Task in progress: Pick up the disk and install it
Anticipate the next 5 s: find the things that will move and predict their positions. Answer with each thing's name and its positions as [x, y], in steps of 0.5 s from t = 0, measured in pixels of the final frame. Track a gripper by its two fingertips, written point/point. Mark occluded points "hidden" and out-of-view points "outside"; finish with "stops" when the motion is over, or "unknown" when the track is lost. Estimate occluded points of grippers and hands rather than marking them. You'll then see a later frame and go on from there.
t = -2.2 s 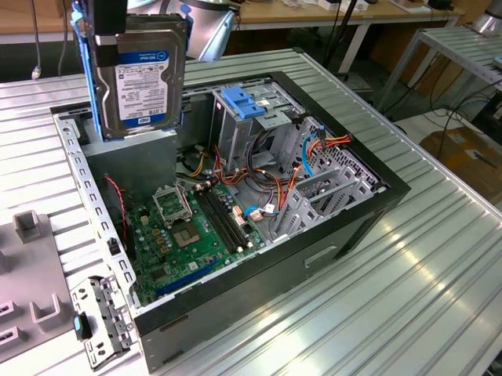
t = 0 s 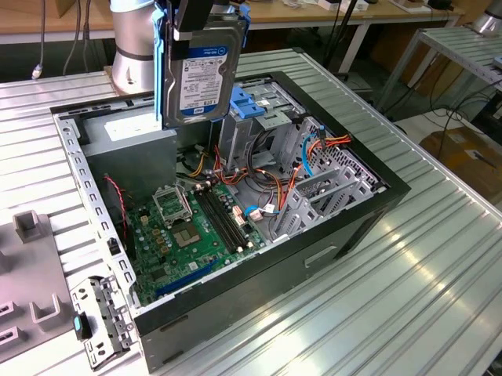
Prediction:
hard disk in blue caddy: [201, 70] [202, 70] [202, 71] [203, 72] [206, 75] [208, 78] [210, 81] [212, 83] [215, 88] [219, 93] [223, 97]
gripper: [170, 46]/[179, 59] [170, 46]/[179, 58] [171, 47]/[180, 59] [172, 49]/[181, 61] [175, 52]/[185, 65] [177, 55]/[187, 67] [180, 58]/[189, 70] [182, 60]/[191, 73] [185, 64]/[195, 77] [190, 70]/[201, 84] [193, 74]/[204, 88]

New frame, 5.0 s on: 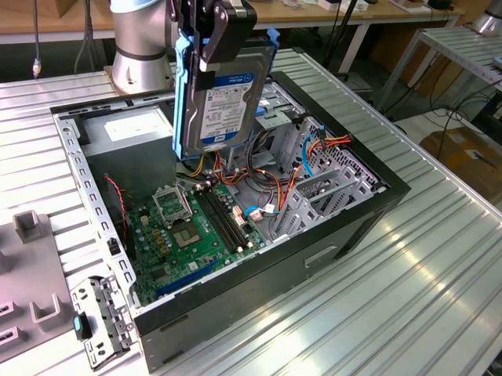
hard disk in blue caddy: [223, 97] [224, 98] [225, 100] [227, 100] [231, 99] [237, 99] [244, 99] [250, 103] [255, 106] [261, 110] [267, 114]
gripper: [193, 74]/[204, 88] [196, 77]/[207, 91] [196, 77]/[207, 91] [196, 77]/[207, 91] [201, 76]/[212, 91] [209, 75]/[220, 89] [216, 74]/[227, 88] [219, 74]/[230, 87] [220, 74]/[232, 87] [230, 79]/[242, 93] [241, 89]/[254, 104]

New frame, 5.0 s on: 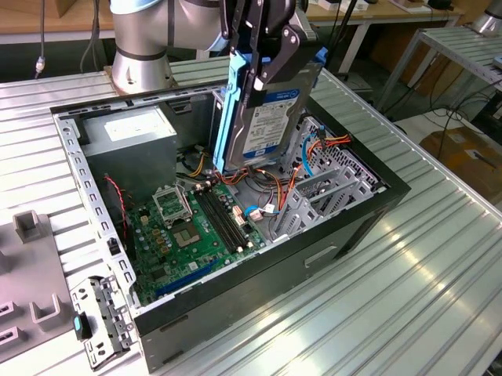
hard disk in blue caddy: [267, 114] [273, 113] [279, 112] [286, 111] [292, 117] [299, 125] [306, 133] [315, 131] [320, 131] stops
gripper: [241, 89]/[254, 104] [247, 89]/[260, 103] [258, 86]/[271, 100] [263, 85]/[276, 99] [267, 88]/[280, 103] [276, 99]/[290, 114] [286, 108]/[300, 123] [296, 108]/[310, 123] [304, 106]/[318, 120] stops

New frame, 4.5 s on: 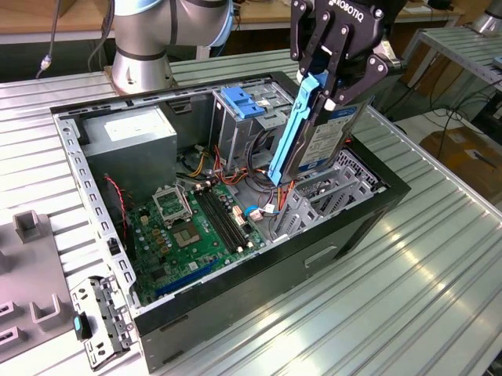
hard disk in blue caddy: [322, 130] [322, 130] [322, 130] [324, 130] [330, 131] [337, 133] [342, 134] [345, 136] [345, 138] stops
gripper: [304, 106]/[319, 120] [304, 106]/[319, 120] [304, 106]/[319, 120] [305, 106]/[319, 120] [313, 106]/[327, 121] [318, 107]/[332, 121] [326, 110]/[340, 124] [329, 113]/[344, 127] [332, 115]/[346, 129] [333, 118]/[347, 132] [332, 119]/[346, 133]

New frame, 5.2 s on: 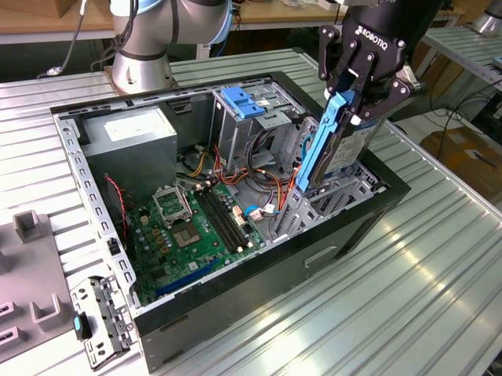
hard disk in blue caddy: [345, 142] [344, 144] [343, 146] [343, 147] [343, 149] [342, 150] [342, 150] [342, 150] [331, 172] [318, 196] [315, 201]
gripper: [331, 119]/[344, 132] [330, 121]/[344, 135] [330, 123]/[343, 136] [329, 124]/[343, 138] [329, 127]/[342, 140] [328, 128]/[342, 141] [328, 128]/[341, 142] [328, 128]/[341, 142] [326, 129]/[341, 145] [323, 134]/[339, 151] [320, 142]/[334, 156]

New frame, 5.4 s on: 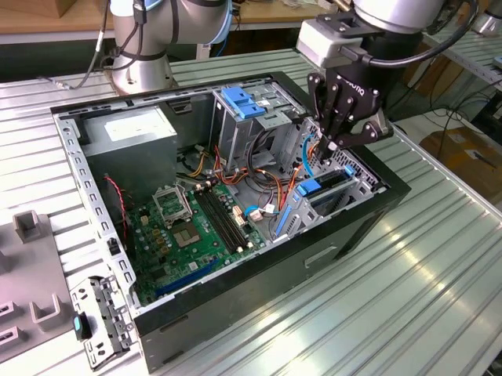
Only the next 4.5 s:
gripper: [323, 153]/[326, 156] [321, 160]/[321, 161] [318, 166]/[319, 166] [318, 167]/[318, 168] [317, 167]/[318, 168] [317, 167]/[318, 168] [319, 167]/[319, 167] [323, 165]/[323, 166] [326, 164]/[326, 165] [328, 163]/[329, 164]

